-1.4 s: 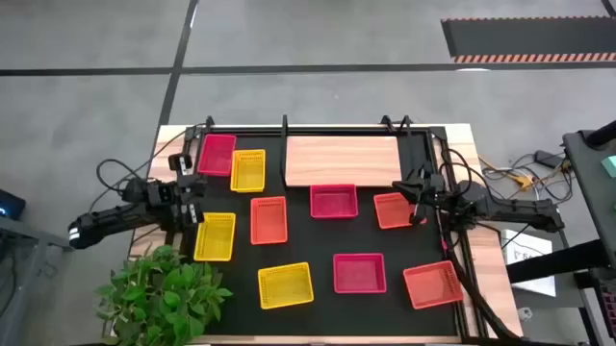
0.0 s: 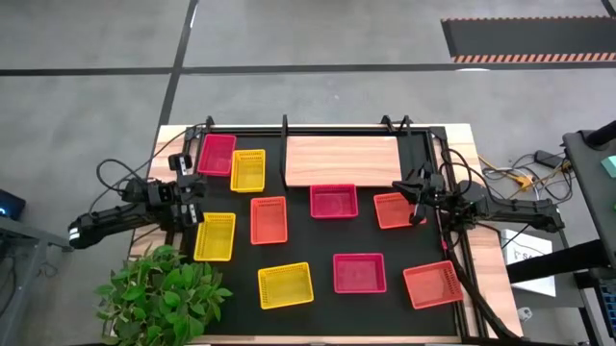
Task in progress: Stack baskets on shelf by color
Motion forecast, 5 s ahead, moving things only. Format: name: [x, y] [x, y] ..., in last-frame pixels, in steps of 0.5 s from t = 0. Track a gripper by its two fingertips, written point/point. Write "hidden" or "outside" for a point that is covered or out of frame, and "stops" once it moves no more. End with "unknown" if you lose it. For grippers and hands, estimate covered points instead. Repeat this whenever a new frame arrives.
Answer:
left gripper: [217, 185]/[217, 188] [217, 185]/[217, 188] [217, 185]/[217, 188] [219, 184]/[219, 186] [232, 174]/[232, 176] [245, 164]/[245, 166] [259, 157]/[259, 160] [264, 166]/[263, 169] [268, 177]/[266, 180] [258, 185]/[256, 187] [261, 217]/[259, 220]
right gripper: [393, 183]/[392, 185] [394, 181]/[393, 184] [395, 180]/[394, 183] [397, 178]/[396, 181] [404, 175]/[403, 178] [411, 172]/[410, 175] [415, 172]/[414, 175] [413, 175]/[412, 178] [410, 178]/[409, 181] [412, 173]/[411, 176] [405, 176]/[404, 179]

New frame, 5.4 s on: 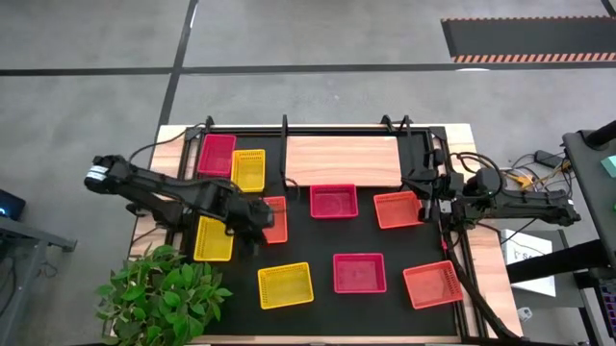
orange plastic basket: [269, 220] [269, 220] [269, 220] [269, 220] [269, 220] [276, 220] [289, 220] [331, 190] [326, 175] [321, 160] [320, 153]
left gripper: [266, 236]/[263, 239] [269, 238]/[262, 243] [269, 231]/[261, 245] [270, 228]/[265, 246] [273, 235]/[271, 245] [279, 236]/[278, 241] [289, 232]/[288, 236] [317, 207]/[315, 211] [319, 192]/[318, 197] [320, 177]/[321, 182] [322, 170]/[323, 175]

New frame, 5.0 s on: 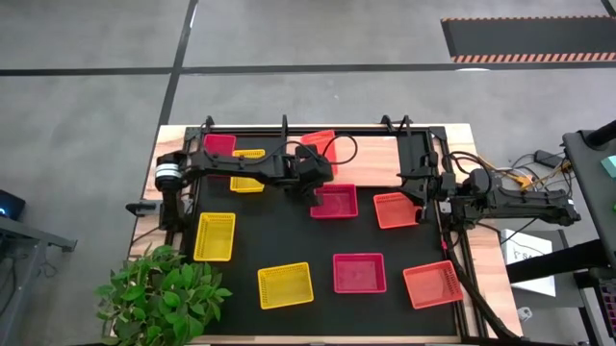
left gripper: [322, 170]/[323, 175] [321, 170]/[322, 175] [322, 164]/[323, 178] [338, 169]/[339, 181] [338, 179]/[338, 186] [340, 170]/[339, 180] [327, 166]/[327, 173] [298, 176]/[298, 179] [280, 182]/[280, 185] [277, 178]/[277, 180] [277, 177]/[277, 180]
right gripper: [397, 175]/[397, 188] [397, 175]/[397, 188] [397, 175]/[397, 188] [397, 175]/[397, 188] [397, 175]/[397, 188] [392, 176]/[392, 187] [380, 171]/[379, 177] [357, 165]/[356, 168] [338, 161]/[338, 163] [329, 155]/[329, 158] [321, 151]/[321, 154]

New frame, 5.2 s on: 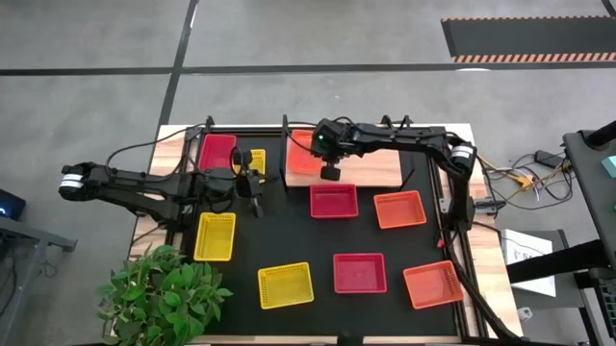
right gripper: [318, 150]/[318, 153] [317, 140]/[317, 143] [309, 145]/[309, 148] [301, 157]/[301, 160] [300, 170]/[300, 173] [307, 172]/[307, 175] [307, 166]/[307, 169] [304, 175]/[304, 178] [299, 177]/[299, 180] [315, 169]/[315, 172] [322, 166]/[322, 169]

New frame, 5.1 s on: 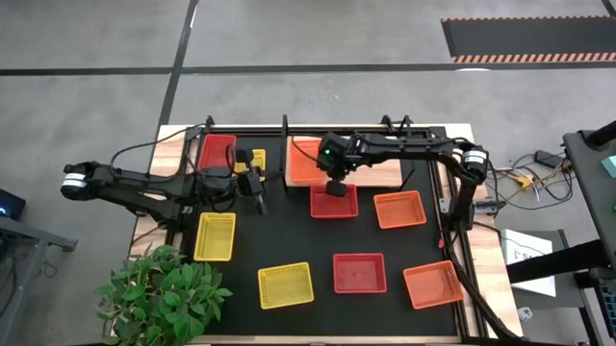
pink plastic basket: [333, 201] [333, 201] [333, 201] [333, 201] [334, 201] [339, 200] [347, 186] [354, 158] [348, 152] stops
right gripper: [322, 166]/[322, 169] [322, 164]/[322, 167] [337, 182]/[338, 185] [344, 197]/[353, 202] [346, 196]/[359, 202] [353, 198]/[360, 201] [356, 191]/[359, 193] [354, 173]/[355, 177] [349, 167]/[350, 171] [347, 165]/[348, 173] [347, 158]/[348, 170]

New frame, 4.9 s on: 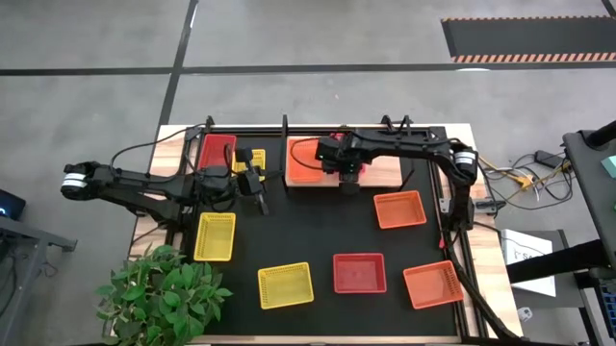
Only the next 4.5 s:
left gripper: [282, 172]/[282, 175] [282, 172]/[282, 175] [282, 172]/[282, 175] [282, 172]/[282, 175] [283, 172]/[283, 175] [283, 172]/[283, 175] [283, 172]/[283, 175] [289, 177]/[289, 180] [304, 190]/[304, 193] [315, 198]/[314, 201]
right gripper: [347, 164]/[348, 177] [343, 134]/[346, 140] [330, 142]/[334, 145] [331, 143]/[335, 146] [353, 143]/[356, 146] [356, 150]/[359, 153] [355, 151]/[358, 154] [355, 155]/[358, 158] [358, 160]/[360, 163] [363, 166]/[364, 169]

